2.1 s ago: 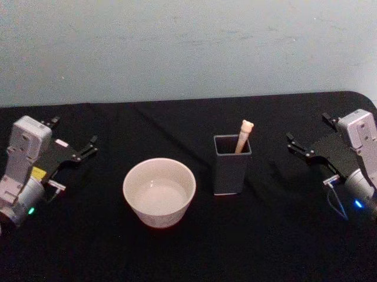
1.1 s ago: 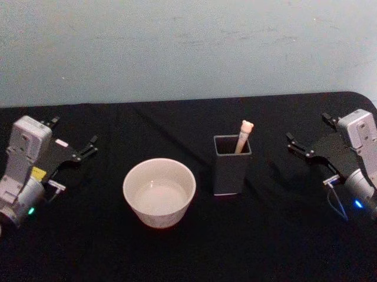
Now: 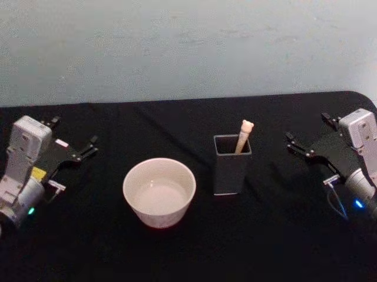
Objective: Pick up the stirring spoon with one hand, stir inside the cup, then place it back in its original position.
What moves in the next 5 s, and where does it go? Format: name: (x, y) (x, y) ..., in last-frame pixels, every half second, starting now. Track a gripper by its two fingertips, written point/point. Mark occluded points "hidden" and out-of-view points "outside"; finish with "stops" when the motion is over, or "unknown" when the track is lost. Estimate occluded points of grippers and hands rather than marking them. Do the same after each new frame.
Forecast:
metal spoon with beige handle: (237, 155) (237, 155) (237, 155) (237, 155) (237, 155) (237, 155) (236, 152) (236, 148) (235, 145) (225, 135) (213, 125)
robot's right gripper: (291, 136)/(325, 117) (278, 131)/(309, 114) (251, 138)/(275, 121) (233, 137)/(256, 119) (229, 137)/(251, 119) (230, 136)/(250, 120) (235, 132)/(246, 123) (239, 130)/(244, 126) (238, 121)/(243, 117) (245, 94)/(251, 89) (248, 69)/(255, 63)

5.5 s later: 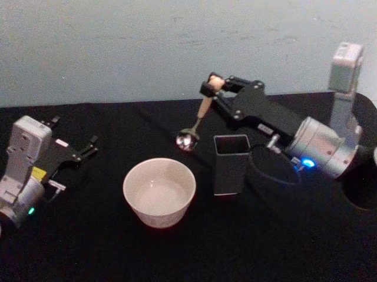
metal spoon with beige handle: (200, 114) (186, 131) (172, 148) (157, 166) (160, 166) (175, 167) (162, 177) (158, 179) (170, 168) (167, 166) (161, 166)
robot's right gripper: (204, 87)/(210, 81) (170, 121)/(175, 114) (157, 140)/(161, 132) (152, 145)/(156, 137) (153, 147)/(157, 139) (170, 147)/(174, 139) (159, 166)/(163, 157) (148, 153)/(152, 145) (165, 144)/(169, 137) (172, 157)/(176, 149) (152, 164)/(155, 155)

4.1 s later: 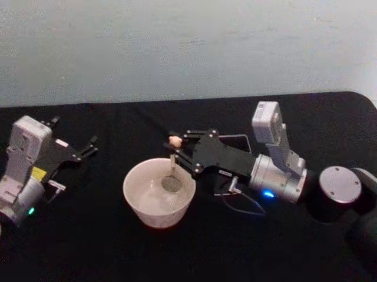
metal spoon with beige handle: (173, 166) (166, 166) (159, 167) (161, 166) (175, 164) (168, 173) (156, 183) (163, 168) (174, 167) (170, 182) (154, 182)
robot's right gripper: (168, 145)/(172, 137) (170, 160)/(174, 152) (148, 160)/(152, 152) (158, 141)/(162, 133) (171, 140)/(176, 132) (170, 162)/(174, 154) (150, 162)/(154, 154) (159, 144)/(164, 137) (171, 144)/(175, 137) (164, 164)/(168, 156) (145, 162)/(148, 154)

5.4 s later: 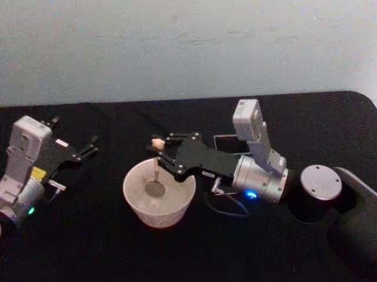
metal spoon with beige handle: (156, 169) (165, 162) (177, 143) (201, 116) (237, 102) (239, 124) (237, 146) (236, 154) stops
robot's right gripper: (150, 147)/(155, 140) (162, 140)/(166, 132) (174, 119)/(179, 111) (204, 90)/(209, 82) (241, 78)/(247, 71) (241, 97)/(247, 91) (238, 122)/(243, 116) (236, 132)/(242, 127) (235, 136)/(241, 131) (233, 137)/(242, 130) (227, 142)/(247, 124)

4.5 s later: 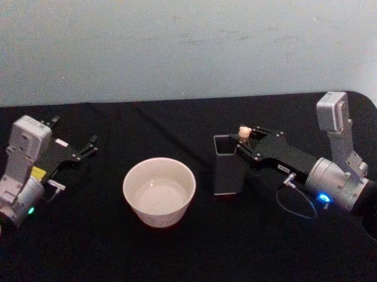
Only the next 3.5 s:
robot's right gripper: (233, 137)/(242, 130) (227, 142)/(247, 124) (228, 126)/(254, 104) (266, 92)/(300, 78) (254, 130)/(286, 116) stops

